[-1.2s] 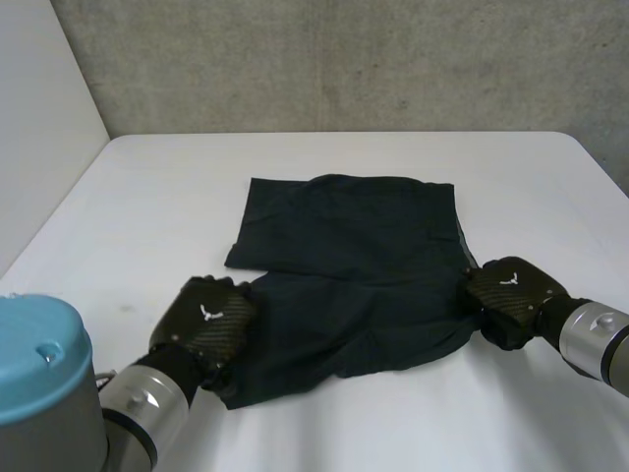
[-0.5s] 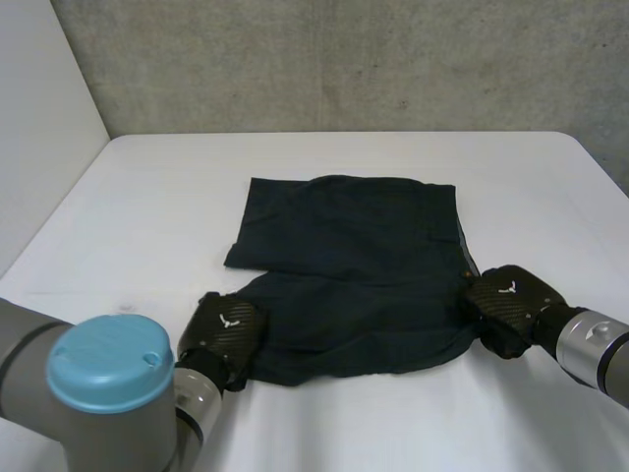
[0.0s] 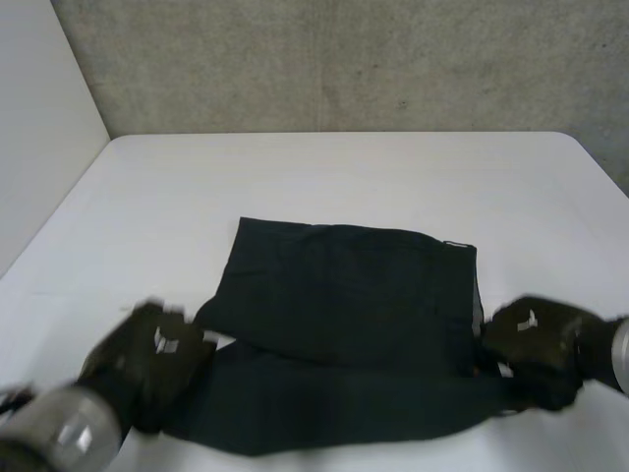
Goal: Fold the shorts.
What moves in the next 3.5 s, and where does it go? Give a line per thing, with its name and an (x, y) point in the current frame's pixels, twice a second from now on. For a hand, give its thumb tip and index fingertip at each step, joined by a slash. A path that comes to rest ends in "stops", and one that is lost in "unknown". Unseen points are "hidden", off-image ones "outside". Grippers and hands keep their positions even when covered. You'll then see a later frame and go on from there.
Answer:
dark shorts: (341, 339) (357, 276) (356, 282) (353, 282) (355, 286) (325, 296) (305, 300) (309, 308)
left robot hand: (197, 383)/(212, 344) (251, 224)/(262, 192) (249, 245)/(266, 187) (237, 280)/(259, 215) (198, 255)/(225, 168) (181, 225)/(200, 126) (254, 278)/(271, 192) (266, 347)/(274, 270)
right robot hand: (501, 379)/(479, 346) (460, 236)/(438, 207) (477, 275)/(458, 200) (478, 334)/(457, 274) (476, 278)/(458, 243) (342, 258)/(318, 221) (336, 274)/(305, 210) (364, 316)/(341, 253)

